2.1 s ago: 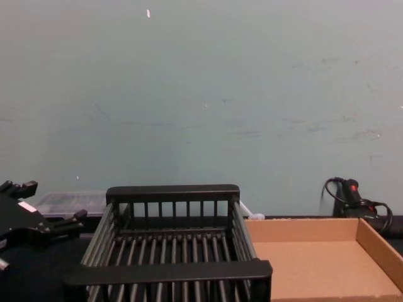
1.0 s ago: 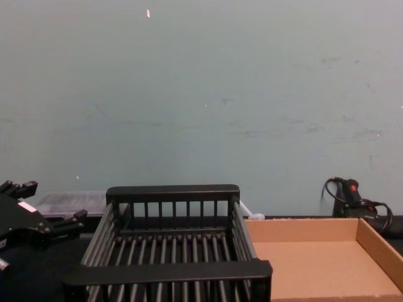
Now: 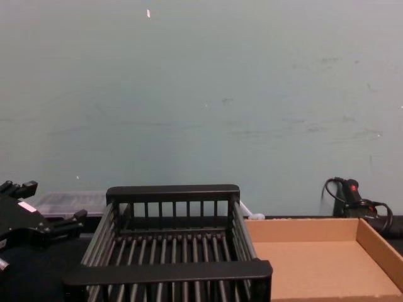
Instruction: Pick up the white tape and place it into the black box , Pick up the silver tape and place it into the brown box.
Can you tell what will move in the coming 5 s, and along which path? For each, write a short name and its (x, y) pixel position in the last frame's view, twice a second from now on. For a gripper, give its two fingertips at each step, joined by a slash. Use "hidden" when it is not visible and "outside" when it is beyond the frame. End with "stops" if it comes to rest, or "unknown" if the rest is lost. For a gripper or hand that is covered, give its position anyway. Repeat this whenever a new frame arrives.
white tape roll: hidden hidden hidden hidden (402, 301) (402, 289) (394, 269) (357, 239) (311, 218) (276, 209) (246, 211)
right gripper: outside outside outside outside outside outside outside (372, 223)/(375, 218) (326, 202)/(329, 198) (290, 193)/(293, 189) (261, 194)/(264, 189)

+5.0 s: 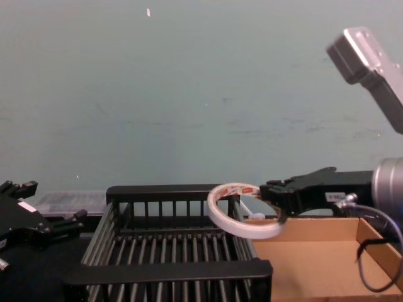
white tape roll: (246, 211) (226, 210) (212, 211) (206, 212) (205, 234) (206, 271) (206, 279) stops
right gripper: (261, 194)/(264, 189) (241, 193)/(244, 188) (227, 195)/(230, 190) (221, 196)/(224, 191) (215, 198)/(229, 188) (207, 201)/(237, 182) (213, 202)/(252, 179) (235, 200)/(276, 178) (273, 226)/(314, 202) (293, 280)/(331, 253) (292, 301)/(323, 293)

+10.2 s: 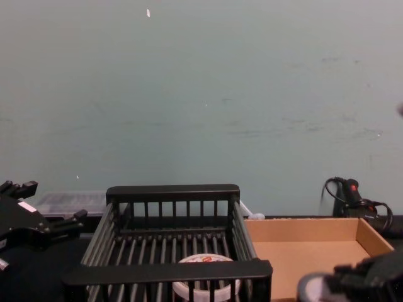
silver tape roll: (326, 299) (337, 271) (346, 247) (347, 246) (347, 252) (349, 276) (349, 281) stops
right gripper: (325, 284)/(336, 273) (337, 256)/(348, 247) (348, 233)/(358, 226) (349, 232)/(359, 225) (347, 234)/(360, 225) (336, 237)/(368, 221) (344, 231)/(381, 218) (358, 222)/(395, 213) outside outside outside

